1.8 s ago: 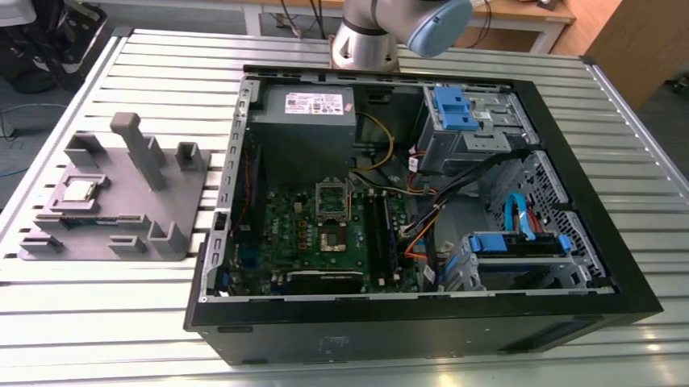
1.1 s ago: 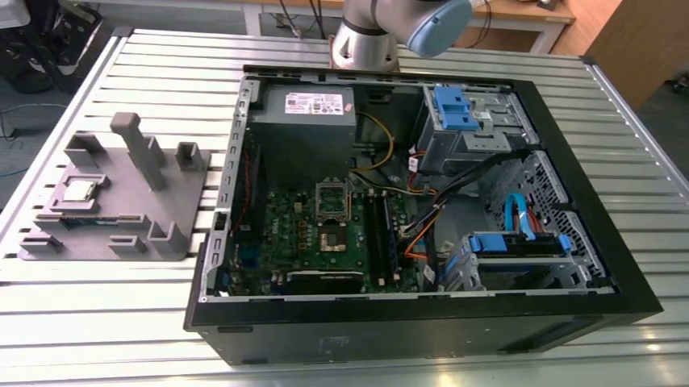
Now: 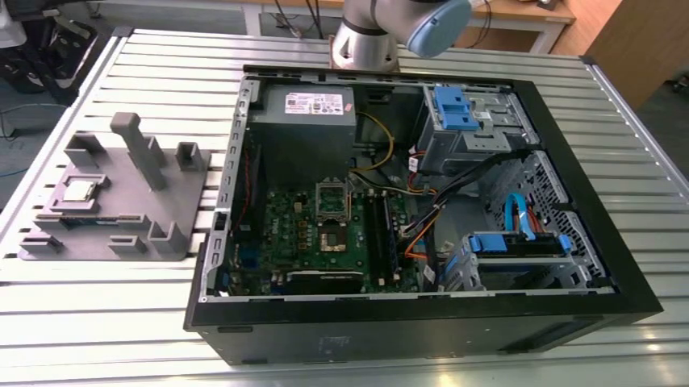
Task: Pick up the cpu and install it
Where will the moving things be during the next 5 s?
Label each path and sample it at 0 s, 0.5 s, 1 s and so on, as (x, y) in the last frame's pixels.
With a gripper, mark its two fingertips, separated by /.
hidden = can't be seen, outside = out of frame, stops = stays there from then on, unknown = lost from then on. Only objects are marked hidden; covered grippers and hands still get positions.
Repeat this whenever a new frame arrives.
gripper: (74, 124)/(73, 124) (76, 131)/(76, 131) (75, 134)/(74, 134) (70, 137)/(70, 137) (70, 142)/(69, 142) (68, 147)/(67, 147) (64, 151)/(63, 151) (63, 155)/(62, 155) (63, 157)/(63, 157) stops

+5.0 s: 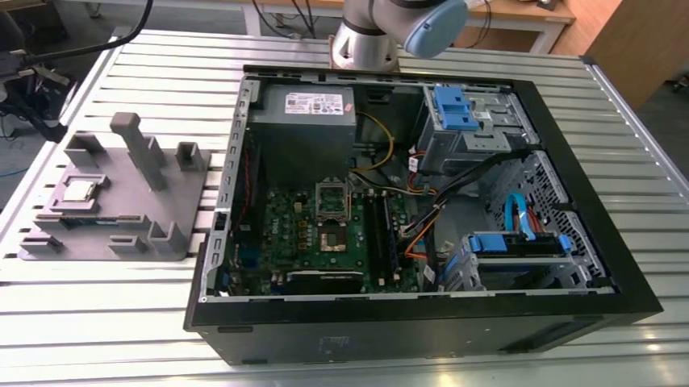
gripper: (65, 162)/(64, 162) (62, 165)/(61, 165) (59, 168)/(58, 168) (57, 171)/(57, 171) (57, 175)/(57, 175) (57, 175)/(57, 175) (53, 176)/(53, 176) (53, 179)/(52, 179) (56, 185)/(55, 185) stops

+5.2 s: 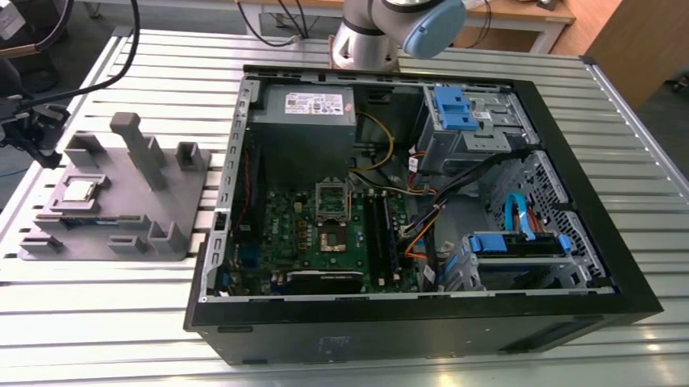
gripper: (59, 190)/(59, 190) (60, 191)/(60, 191) (60, 191)/(60, 191) (60, 191)/(59, 191) (67, 191)/(53, 191) (72, 191)/(47, 190) (73, 191)/(45, 190) (74, 191)/(46, 190) (76, 193)/(48, 193) (78, 196)/(51, 196) (81, 200)/(54, 199)

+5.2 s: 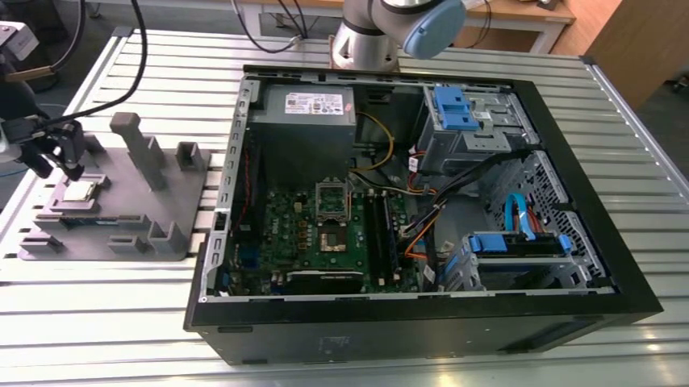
gripper: (82, 201)/(55, 200) (85, 204)/(58, 204) (88, 208)/(61, 207) (89, 210)/(63, 209) (90, 211)/(64, 211) (91, 211)/(64, 211) (91, 211)/(64, 212) (92, 211)/(63, 211) (94, 211)/(62, 212) stops

